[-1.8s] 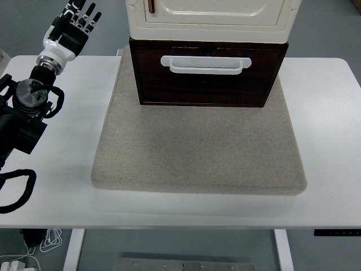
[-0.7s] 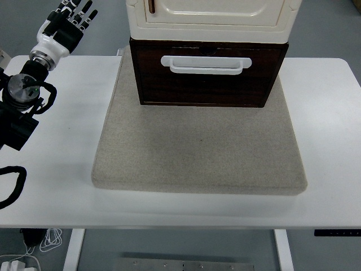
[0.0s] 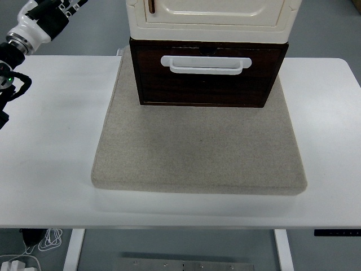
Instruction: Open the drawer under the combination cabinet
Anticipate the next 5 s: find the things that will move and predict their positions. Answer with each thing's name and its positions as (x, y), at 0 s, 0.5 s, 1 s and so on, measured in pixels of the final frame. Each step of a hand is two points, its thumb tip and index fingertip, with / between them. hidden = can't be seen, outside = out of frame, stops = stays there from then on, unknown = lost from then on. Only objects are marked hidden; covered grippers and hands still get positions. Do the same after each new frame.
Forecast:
black and white robot hand: (59, 2)/(65, 0) outside (70, 26)/(96, 5) (83, 35)/(109, 5) (111, 53)/(144, 4) (138, 78)/(178, 26) (164, 85)/(202, 39) (181, 80)/(213, 38) (188, 85)/(219, 46) (190, 92)/(220, 54) (194, 95)/(223, 58)

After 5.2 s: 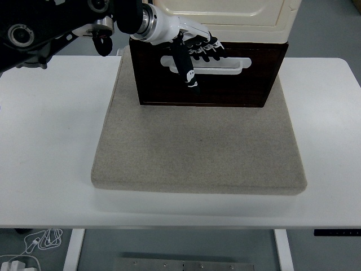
dark wooden drawer with white handle: (207, 62) (207, 62) (207, 62) (207, 62) (207, 62) (207, 62) (207, 63) (208, 65) (208, 66) (209, 68) (209, 70)
black and white robot hand: (199, 94)/(226, 57) (199, 94)/(226, 57) (200, 96)/(226, 59) (200, 97)/(225, 60) (199, 97)/(223, 61) (196, 100)/(220, 65) (198, 103)/(223, 68) (200, 106)/(226, 71) (201, 108)/(228, 73) (201, 111)/(230, 77) (204, 116)/(235, 82)

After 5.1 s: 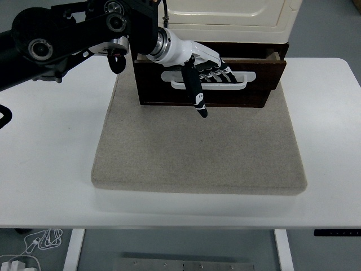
dark wooden drawer with white handle: (209, 71) (209, 72) (210, 74) (210, 75) (210, 77) stops
black and white robot hand: (205, 117)/(236, 83) (206, 121)/(240, 87) (204, 124)/(239, 91) (203, 127)/(239, 94) (201, 132)/(240, 99) (201, 136)/(241, 103) (202, 136)/(243, 104) (204, 129)/(246, 95) (217, 106)/(264, 65) outside outside

